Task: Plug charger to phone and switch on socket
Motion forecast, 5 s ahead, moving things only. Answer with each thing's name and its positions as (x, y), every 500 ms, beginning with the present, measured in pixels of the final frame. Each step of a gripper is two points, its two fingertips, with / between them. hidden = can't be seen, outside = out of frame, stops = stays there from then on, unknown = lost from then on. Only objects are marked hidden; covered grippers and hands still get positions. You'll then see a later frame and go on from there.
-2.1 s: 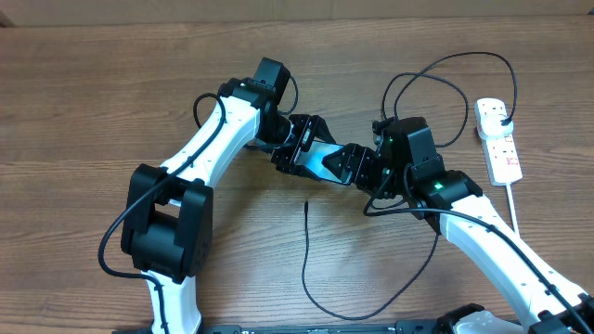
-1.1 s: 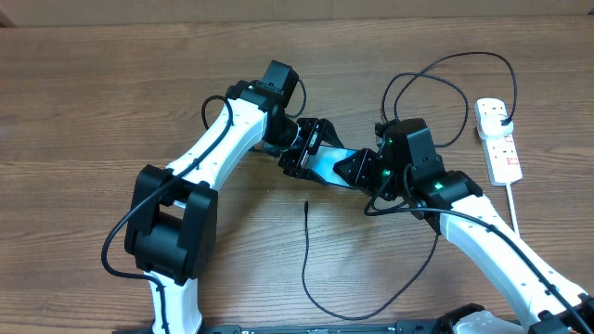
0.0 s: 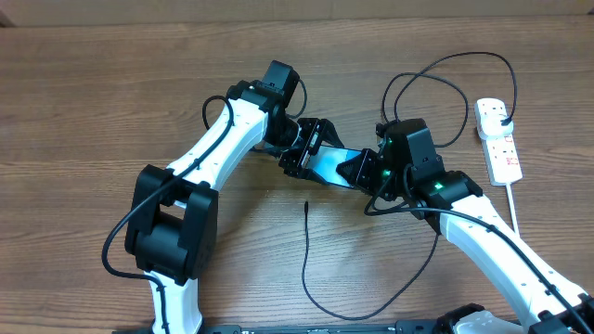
blue-screen smartphone: (335, 167) (340, 157) (346, 147) (351, 137) (350, 128) (349, 117) (351, 111) (354, 110) stops
robot's left gripper: (329, 180)/(342, 149) (326, 187)/(344, 145) (323, 180)/(343, 139) (320, 153)/(340, 111) (328, 127)/(347, 86) (329, 115)/(348, 74) (332, 114)/(348, 71) (345, 114)/(359, 79) (347, 106)/(354, 87) (350, 97)/(350, 96) (350, 98)/(350, 97)
robot's right gripper: (342, 170)/(342, 170) (343, 169)/(343, 169) (345, 163)/(345, 163) (359, 142)/(359, 142) (360, 131)/(360, 131) (360, 120)/(360, 120) (360, 117)/(360, 117) (362, 115)/(362, 115) (362, 115)/(362, 115) (362, 113)/(362, 113) (367, 104)/(361, 120)

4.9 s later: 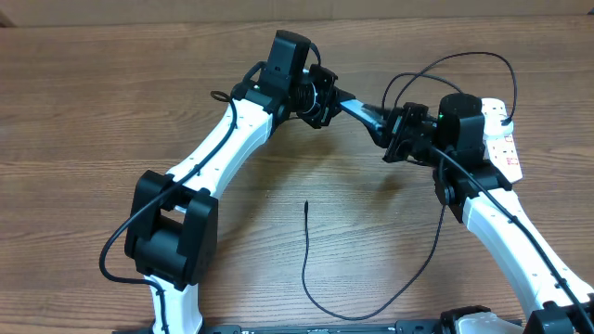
blue-screen smartphone: (357, 109) (358, 108) (303, 95) (265, 101) (237, 98) (226, 96) stops
robot's left gripper: (350, 97)/(350, 96) (343, 93)/(343, 92) (298, 80)/(298, 79) (274, 77)/(274, 76) (241, 69)/(241, 68) (234, 67)/(234, 67) stops
robot's right gripper: (365, 108)/(361, 118) (371, 90)/(354, 136) (366, 91)/(358, 136) (351, 106)/(357, 141) (339, 130)/(365, 159) (307, 199)/(350, 210) (293, 214)/(336, 223) (288, 213)/(330, 222) (291, 208)/(329, 216) (291, 206)/(328, 214) (298, 210)/(326, 216)

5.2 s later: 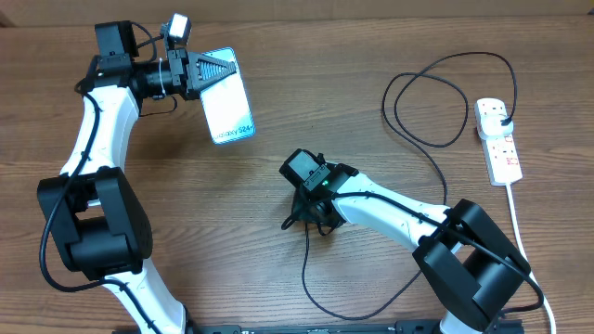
blue-screen smartphone: (226, 96) (226, 96) (226, 96) (226, 96) (225, 94) (220, 87) (213, 74) (215, 69) (216, 62) stops
black charger cable plug: hidden hidden hidden hidden hidden (271, 179) (249, 151) (242, 132) (239, 113) (240, 108) (240, 107)
robot's left gripper: (234, 67)/(234, 67) (234, 67)/(234, 67) (234, 67)/(234, 67) (234, 67)/(234, 67) (233, 67)/(233, 66) (229, 58)/(229, 58) (221, 45)/(221, 45) (219, 40)/(219, 39) (217, 35)/(217, 35) stops
robot's right gripper: (301, 211)/(322, 215) (307, 212)/(316, 213) (310, 212)/(313, 213) (311, 212)/(311, 212) (307, 215)/(307, 215) (267, 175)/(267, 175) (251, 156)/(251, 156) (245, 140)/(245, 140) (242, 121)/(242, 121) (242, 117)/(242, 117) (242, 114)/(242, 114)

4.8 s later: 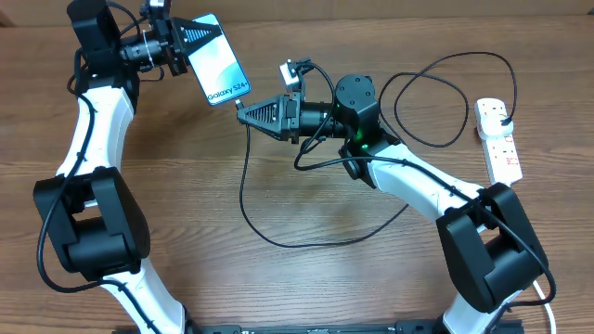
robot's left gripper: (219, 32)/(219, 32) (225, 33)/(225, 33) (227, 33)/(227, 32) (227, 33)/(227, 32) (227, 33)/(227, 33) (227, 33)/(227, 33) (227, 33)/(227, 33) (227, 32)/(227, 31) (227, 32)/(227, 31) (228, 32)/(228, 32) (231, 35)/(231, 35)
robot's right gripper: (242, 115)/(242, 115) (242, 115)/(242, 115) (242, 115)/(242, 115) (242, 115)/(242, 115) (242, 115)/(242, 115) (242, 115)/(242, 115) (243, 114)/(243, 114) (244, 113)/(244, 113) (244, 110)/(244, 110) (244, 109)/(244, 109) (245, 100)/(247, 110)

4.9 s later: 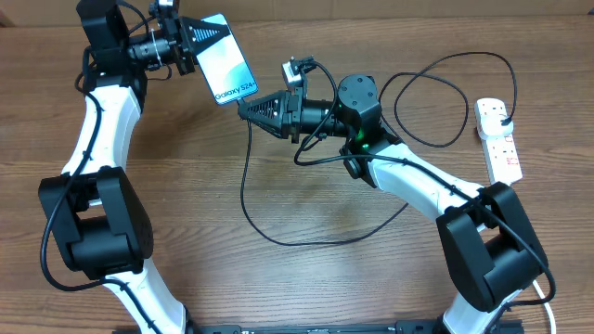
blue-screen smartphone: (225, 58) (218, 65) (213, 67) (239, 94) (266, 125) (293, 156) (311, 167) stops
black charger cable plug: (241, 102) (233, 113) (228, 118) (251, 143) (273, 169) (294, 195) (311, 204) (318, 201) stops
robot's left gripper: (229, 32)/(229, 32) (222, 36)/(222, 36) (218, 38)/(218, 37) (248, 69)/(249, 69) (280, 106)/(280, 106) (308, 141)/(308, 140) (323, 150)/(323, 150) (321, 144)/(322, 144) stops
robot's right gripper: (244, 108)/(244, 110) (255, 86)/(261, 110) (312, 102)/(328, 132) (346, 109)/(368, 134) (348, 104)/(373, 126) (348, 101)/(375, 122) (348, 102)/(375, 123) (350, 106)/(377, 128) stops

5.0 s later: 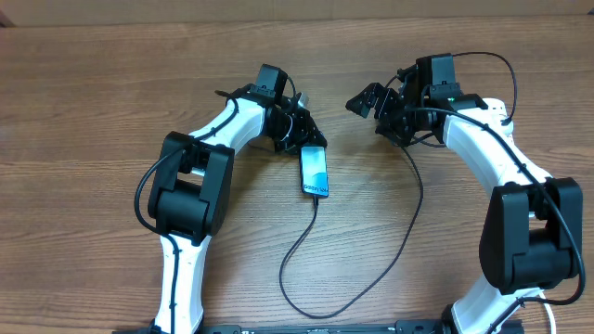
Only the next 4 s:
robot's left gripper: (319, 147)/(326, 143) (317, 148)/(333, 139) (310, 150)/(340, 133) (305, 154)/(336, 137) (299, 156)/(332, 140) (293, 158)/(327, 143) (291, 158)/(326, 143) (258, 156)/(296, 147) (221, 128)/(269, 123)

